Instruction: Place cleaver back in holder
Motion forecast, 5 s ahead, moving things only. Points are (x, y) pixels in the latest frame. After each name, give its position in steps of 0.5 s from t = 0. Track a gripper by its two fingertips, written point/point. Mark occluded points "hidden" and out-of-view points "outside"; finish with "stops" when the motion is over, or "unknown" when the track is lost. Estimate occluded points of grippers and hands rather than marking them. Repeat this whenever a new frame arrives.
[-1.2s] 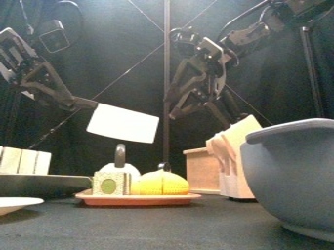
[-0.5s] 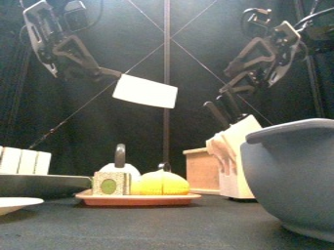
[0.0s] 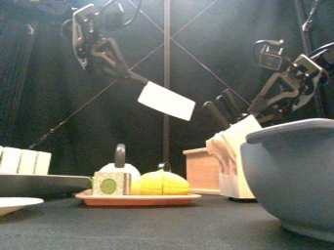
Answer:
cleaver with black handle: (161, 98) (176, 103) (187, 107) (189, 109) (190, 108) (190, 107) (190, 107) (191, 109) stops
left gripper: (127, 80)/(130, 76) (144, 85)/(148, 80) (156, 88)/(160, 83) (158, 89)/(162, 83) (159, 88)/(162, 83) (159, 87)/(162, 82) (159, 87)/(162, 82) (159, 89)/(163, 84) stops
right gripper: (249, 111)/(247, 120) (254, 115)/(252, 126) (257, 118)/(256, 129) (257, 118)/(256, 129) (258, 118)/(256, 130) (258, 119)/(257, 130) (259, 119)/(257, 131) (260, 121)/(260, 134) (261, 124)/(264, 140) (258, 126)/(262, 143) (258, 126)/(262, 143)

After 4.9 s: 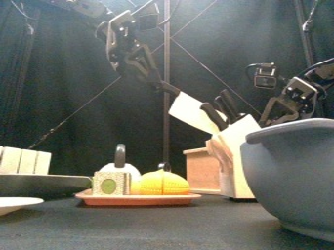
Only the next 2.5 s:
cleaver with black handle: (191, 110) (190, 114) (197, 115) (203, 121) (215, 132) (228, 135)
left gripper: (160, 90)/(164, 85) (161, 92)/(164, 87) (171, 91)/(175, 86) (180, 94)/(184, 89) (189, 102)/(196, 96) (196, 103)/(208, 94)

